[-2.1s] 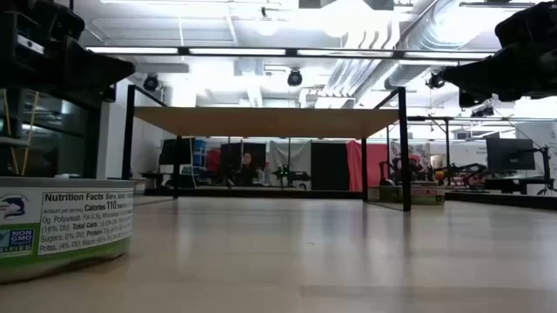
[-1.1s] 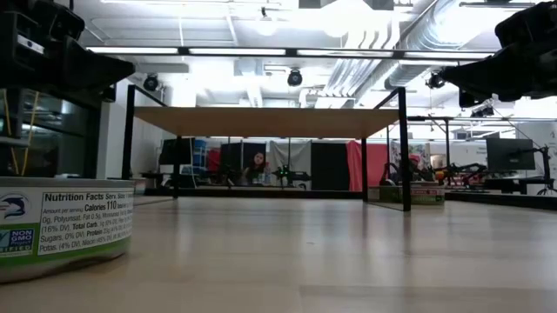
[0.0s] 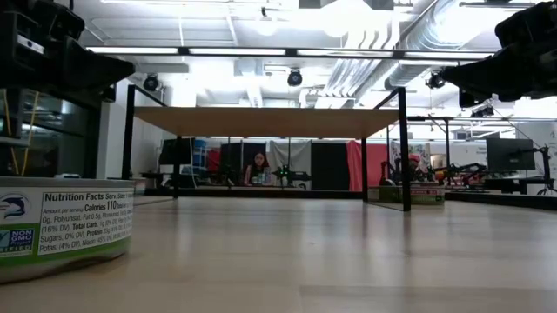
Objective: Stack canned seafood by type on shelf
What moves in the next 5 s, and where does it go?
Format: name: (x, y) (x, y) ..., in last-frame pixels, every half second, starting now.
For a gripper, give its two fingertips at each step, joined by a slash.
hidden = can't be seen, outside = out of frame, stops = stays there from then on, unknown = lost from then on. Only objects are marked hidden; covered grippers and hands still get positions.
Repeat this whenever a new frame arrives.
green-label tuna can: (7, 229) (7, 229) (7, 229) (7, 229) (7, 229) (7, 229) (7, 229) (17, 229) (146, 226) (293, 216) (316, 202)
robot's left gripper: (133, 69)/(133, 69) (134, 68)/(134, 68) outside outside outside (77, 26)/(77, 26) outside outside (193, 201)/(193, 201) (293, 160)/(293, 160) (274, 180)/(274, 180)
robot's right gripper: (443, 78)/(443, 78) (443, 78)/(443, 78) (443, 78)/(443, 78) (443, 78)/(443, 78) outside outside outside (406, 109)/(406, 109) (400, 148)/(400, 148) (457, 177)/(457, 177) (403, 203)/(403, 203)

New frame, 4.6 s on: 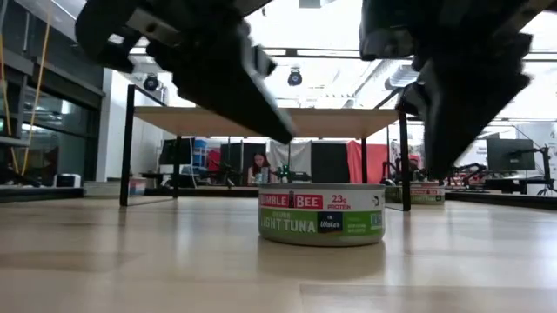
green-label tuna can: (322, 214) (314, 199) (306, 184) (298, 170) (278, 173) (286, 173) (303, 174) (283, 173) stops
robot's left gripper: (287, 144)/(287, 144) (281, 181)/(281, 181) (270, 205)/(270, 205) (257, 206)/(257, 206) (266, 199)/(266, 199) (218, 223)/(218, 223) (285, 180)/(285, 180) (333, 131)/(333, 131) (199, 31)/(199, 31) (156, 53)/(156, 53) (163, 51)/(163, 51)
robot's right gripper: (430, 179)/(430, 179) (406, 213)/(406, 213) (386, 211)/(386, 211) (337, 119)/(336, 119) (301, 101)/(301, 101) (350, 141)/(350, 141) (319, 160)/(319, 160) (300, 141)/(300, 141) outside outside/(289, 20) (287, 86)/(295, 106)

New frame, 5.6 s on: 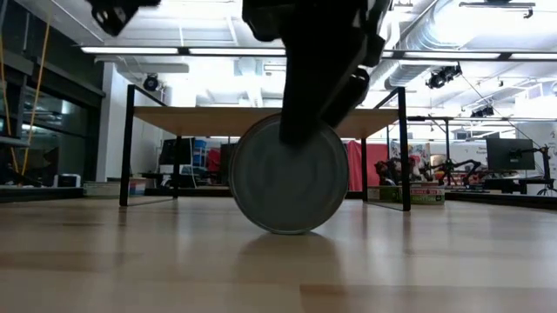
green-label tuna can: (289, 174) (333, 113) (378, 53) (347, 70) (346, 95) (346, 104) stops
robot's right gripper: (291, 145)/(304, 154) (311, 110)/(313, 121) (378, 38)/(378, 45) (344, 69)/(352, 79) (342, 83)/(355, 97) (351, 94)/(366, 107) (360, 48)/(372, 60) (526, 34)/(527, 39) outside outside (464, 224)/(464, 224)

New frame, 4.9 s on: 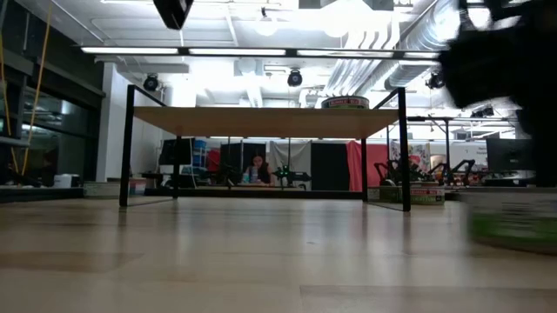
green-label tuna can: (538, 220) (395, 211) (393, 210) (395, 210) (394, 208) (383, 195) (373, 172) (383, 173) (403, 173) (434, 173) (449, 172)
robot's left gripper: outside (287, 62)/(287, 62) (359, 154)/(359, 154) (344, 181)/(344, 181) (356, 172)/(356, 172) (342, 192)/(342, 192) (349, 183)/(349, 183) (356, 161)/(356, 161) (263, 75)/(263, 75) (196, 94)/(196, 94) (207, 88)/(207, 88)
robot's right gripper: (535, 232)/(535, 232) (421, 136)/(421, 136) (480, 204)/(480, 204) (444, 208)/(444, 208) (440, 205)/(440, 205) (411, 159)/(411, 159) (367, 109)/(367, 109) (366, 83)/(366, 83) outside outside (425, 67)/(439, 91)

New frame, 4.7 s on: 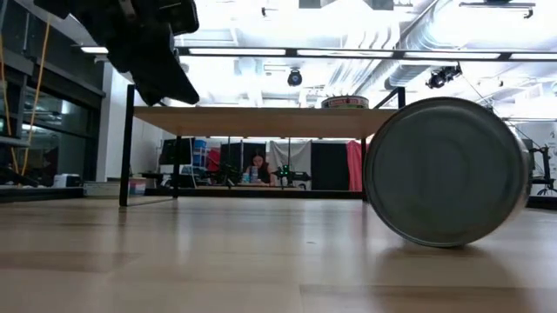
green-label tuna can: (447, 172) (450, 172) (511, 171) hidden hidden hidden hidden hidden hidden (381, 0) (404, 22)
robot's left gripper: (197, 100)/(197, 100) (207, 83)/(207, 83) (203, 81)/(203, 81) (204, 79)/(204, 79) (207, 76)/(207, 76) (212, 68)/(212, 68) (212, 68)/(212, 68) (212, 69)/(212, 69) (212, 69)/(212, 69) (212, 69)/(212, 69) (209, 66)/(209, 66)
robot's right gripper: outside/(490, 2) (412, 90)/(431, 107) (424, 120)/(445, 132) (415, 135)/(434, 143) outside/(538, 26) outside outside outside outside outside (407, 10)/(417, 21)

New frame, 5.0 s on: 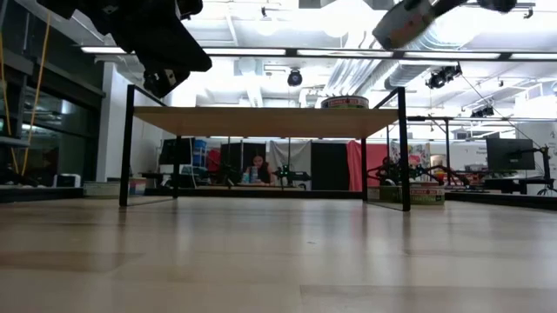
green-label tuna can: (404, 22) (352, 58) (340, 76) (346, 84) (347, 84) (332, 86) stops
robot's left gripper: (209, 66)/(209, 66) (209, 66)/(209, 66) (209, 66)/(209, 66) (208, 68)/(208, 68) (208, 68)/(208, 68) (208, 69)/(208, 69) (207, 69)/(207, 69) (204, 74)/(204, 74) outside outside outside
robot's right gripper: (407, 10)/(417, 21) (358, 52)/(364, 65) (345, 69)/(352, 82) (350, 79)/(359, 91) (348, 77)/(361, 94) (330, 72)/(345, 98) (338, 58)/(353, 85) (352, 47)/(367, 74) (408, 13)/(423, 51) (479, 96)/(514, 110) (442, 128)/(471, 132)

